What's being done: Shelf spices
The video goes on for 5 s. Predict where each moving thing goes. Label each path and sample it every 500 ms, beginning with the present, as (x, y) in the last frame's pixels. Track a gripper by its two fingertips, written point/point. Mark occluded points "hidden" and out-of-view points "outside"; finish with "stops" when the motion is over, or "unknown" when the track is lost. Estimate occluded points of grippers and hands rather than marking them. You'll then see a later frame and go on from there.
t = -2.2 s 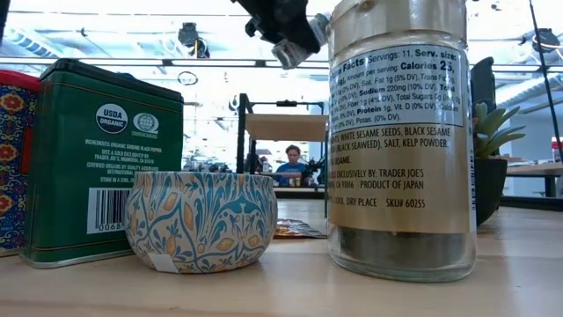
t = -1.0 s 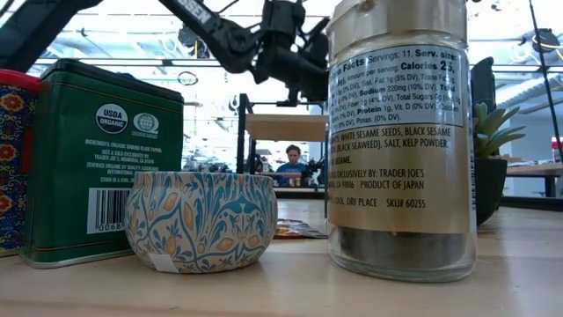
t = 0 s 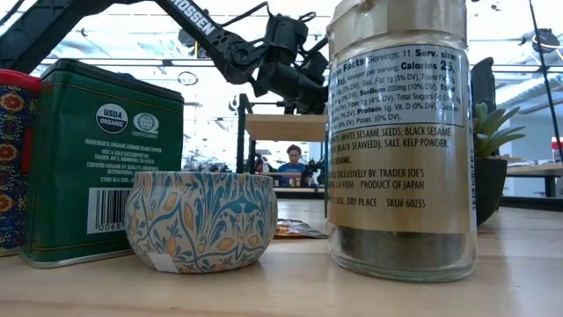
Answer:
robot's left gripper: (339, 117)/(354, 113) (337, 132)/(352, 129) (344, 133)/(359, 130) (342, 129)/(363, 126) (341, 100)/(358, 97) (346, 63)/(361, 53) (325, 72)/(335, 65) (308, 53)/(315, 45) (301, 54)/(307, 45) stops
robot's right gripper: (418, 16)/(409, 40) (418, 16)/(409, 40) (418, 16)/(409, 40) (420, 18)/(411, 41) (420, 17)/(410, 41) (418, 15)/(409, 38) (401, 39)/(390, 54) (377, 63)/(370, 69) (374, 98)/(365, 102) (371, 122)/(359, 127) (368, 134)/(359, 138)

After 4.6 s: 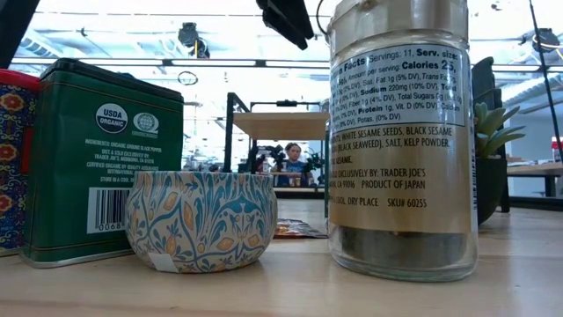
robot's left gripper: (304, 48)/(309, 39) (301, 51)/(306, 43) (312, 71)/(321, 69) (343, 83)/(357, 82) (344, 91)/(360, 91) (357, 104)/(371, 104) (357, 99)/(376, 99) (356, 97)/(376, 95) (359, 92)/(372, 91) stops
robot's right gripper: (369, 125)/(357, 130) (370, 132)/(361, 137) (380, 123)/(370, 127) (392, 122)/(380, 125) (391, 104)/(379, 107) (401, 100)/(388, 103) (403, 108)/(390, 111) (397, 109)/(383, 111) (387, 93)/(375, 95) (385, 87)/(372, 92) (391, 67)/(379, 73)

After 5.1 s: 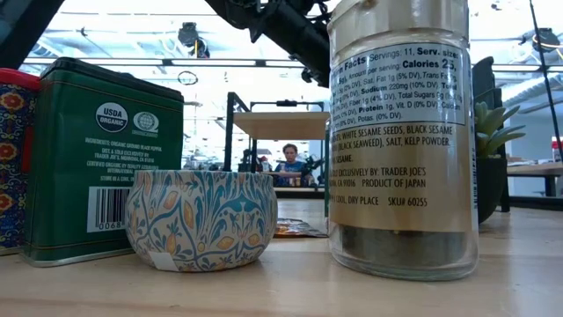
small clear glass spice jar: hidden hidden hidden (329, 21) (337, 12) hidden hidden hidden hidden hidden hidden
robot's left gripper: (361, 93)/(374, 93) (358, 65)/(370, 63) (343, 36)/(355, 32) (323, 19)/(333, 14) (333, 10)/(342, 2) outside outside outside outside outside (360, 1)/outside
robot's right gripper: (391, 60)/(380, 67) (391, 9)/(385, 22) (385, 1)/(379, 17) outside/(389, 4) (380, 5)/(375, 21) outside outside outside outside outside outside

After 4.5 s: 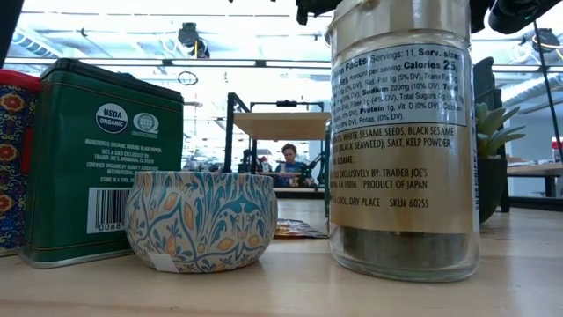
robot's left gripper: outside (360, 1)/outside (353, 9)/outside (313, 0)/outside (273, 9)/outside (264, 33)/(268, 20) (264, 53)/(269, 38) (266, 49)/(270, 34) (265, 44)/(268, 28) stops
robot's right gripper: outside outside outside outside (368, 0)/(362, 15) (365, 29)/(361, 41) (361, 45)/(359, 57) (340, 58)/(340, 68) (327, 72)/(327, 80) (325, 82)/(326, 90) (328, 94)/(329, 104)

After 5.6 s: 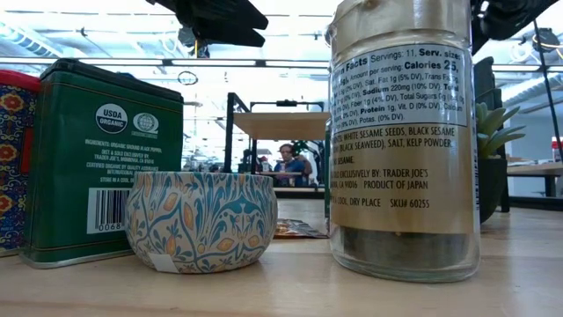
robot's left gripper: (265, 43)/(267, 27) (265, 43)/(267, 27) (265, 43)/(266, 25) (235, 58)/(222, 34) (162, 26)/outside (62, 3)/outside outside outside outside outside outside
robot's right gripper: (344, 56)/(344, 69) (362, 21)/(360, 37) outside/(369, 12) outside/(372, 6) outside/(371, 10) outside/(365, 8) outside outside outside outside outside

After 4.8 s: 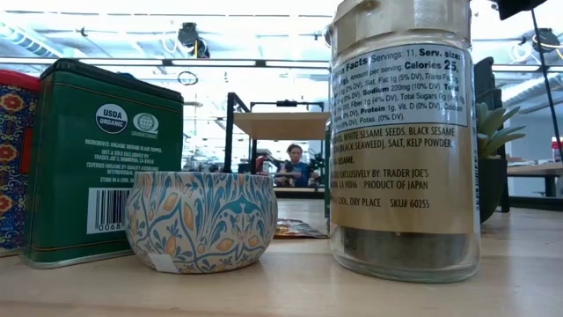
yellow-labeled spice container: hidden hidden (1, 92) (2, 70) (18, 41) (59, 19) (151, 5) hidden hidden hidden hidden
robot's left gripper: outside (11, 110)/outside (13, 108)/outside (26, 83)/outside (47, 29)/outside outside outside outside outside outside outside

